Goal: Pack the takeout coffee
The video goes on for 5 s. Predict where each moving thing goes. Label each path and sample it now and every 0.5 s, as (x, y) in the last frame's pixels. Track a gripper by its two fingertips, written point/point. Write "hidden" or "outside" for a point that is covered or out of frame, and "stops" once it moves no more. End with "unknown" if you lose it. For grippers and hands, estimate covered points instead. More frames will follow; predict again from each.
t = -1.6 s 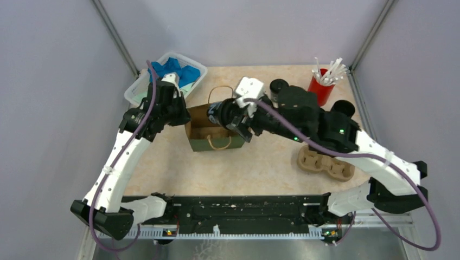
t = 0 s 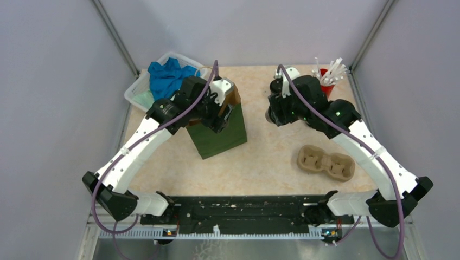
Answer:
green paper bag: (216, 124) (219, 124) (221, 125) (221, 104) (224, 122) (230, 131) (231, 130) (228, 128) stops
robot's left gripper: (213, 113)/(227, 124) (226, 117)/(226, 117) (221, 120)/(221, 120) (218, 87)/(218, 87) (232, 115)/(233, 115) (217, 115)/(236, 118) (198, 144)/(215, 133) (199, 139)/(212, 129) (193, 143)/(205, 131) (206, 145)/(213, 139) (204, 116)/(204, 116)
robot's right gripper: (274, 114)/(290, 106) (274, 118)/(290, 111) (274, 119)/(289, 112) (275, 116)/(291, 109) (279, 116)/(296, 110) (280, 117)/(297, 110) (280, 118)/(297, 111) (283, 118)/(300, 111) (283, 118)/(299, 111) (283, 119)/(300, 111) (286, 117)/(301, 105)

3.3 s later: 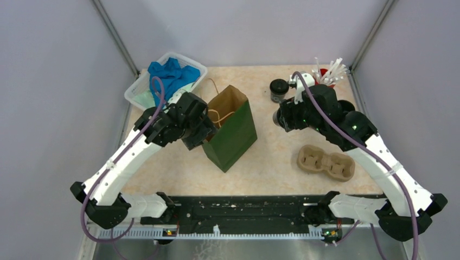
robot's left gripper: (202, 141)/(216, 131) (191, 142)/(206, 128) (201, 150)/(211, 140) (204, 126)/(204, 126) (204, 116)/(204, 116) (203, 117)/(203, 117) (201, 121)/(201, 121) stops
robot's right gripper: (283, 118)/(300, 111) (283, 118)/(300, 111) (283, 119)/(299, 111) (285, 119)/(301, 109) (282, 113)/(297, 100) (277, 117)/(291, 102) (268, 140)/(276, 122) (240, 146)/(247, 128) (235, 142)/(241, 123) (233, 145)/(235, 127) (232, 144)/(233, 127)

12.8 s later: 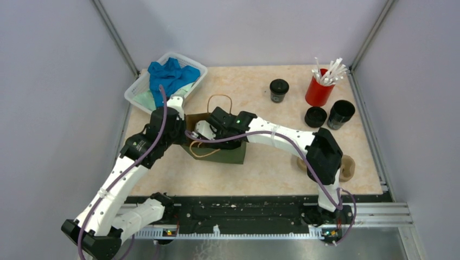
green paper bag: (214, 138) (214, 138) (214, 138) (214, 138) (214, 138) (216, 139) (218, 140) (219, 139) (219, 130) (219, 124) (218, 126)
robot's left gripper: (185, 131)/(185, 131) (184, 131)/(184, 131) (185, 131)/(185, 131) (185, 131)/(185, 131) (187, 130)/(187, 130) (189, 128)/(189, 128) (190, 132)/(192, 132) (193, 130)/(193, 130) (197, 110)/(197, 110) (196, 108)/(196, 108) (193, 114)/(193, 114)
robot's right gripper: (227, 156)/(229, 141) (221, 154)/(224, 139) (222, 154)/(226, 139) (222, 161)/(229, 141) (220, 155)/(228, 138) (216, 145)/(227, 127) (219, 143)/(232, 123) (228, 139)/(244, 120) (229, 119)/(250, 102) (222, 135)/(235, 121) (233, 139)/(249, 125)

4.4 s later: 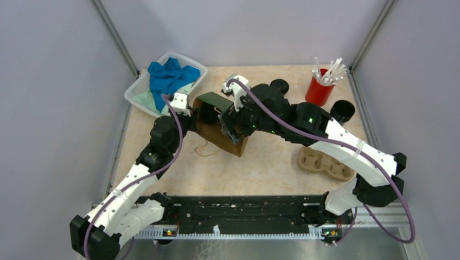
robot's right gripper: (223, 129)/(238, 114) (225, 139)/(241, 125) (216, 135)/(223, 130) (208, 131)/(215, 127) (211, 135)/(213, 130) (210, 129)/(213, 119) (208, 133)/(213, 115) (206, 129)/(213, 111) (208, 128)/(216, 112) (206, 128)/(214, 110) (202, 120)/(207, 109)

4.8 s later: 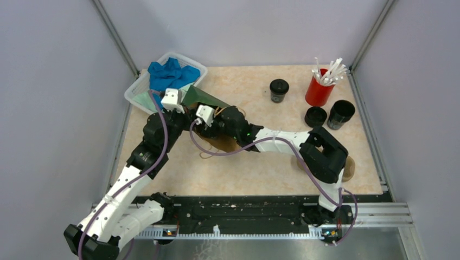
robot's left gripper: (196, 108)/(196, 108) (193, 109)/(193, 109) (192, 115)/(192, 115) (193, 115)/(193, 115) (193, 116)/(193, 116) (191, 116)/(191, 116) (189, 115)/(189, 115) (190, 115)/(190, 115) (191, 117)/(191, 117) (192, 119)/(192, 119) (194, 121)/(194, 121)
robot's right gripper: (203, 126)/(211, 109) (204, 121)/(208, 111) (205, 130)/(213, 114) (202, 133)/(208, 114) (201, 134)/(206, 114) (201, 135)/(205, 114) (203, 136)/(208, 115) (204, 133)/(210, 112) (213, 134)/(220, 114) (215, 132)/(222, 115) (212, 129)/(220, 113)

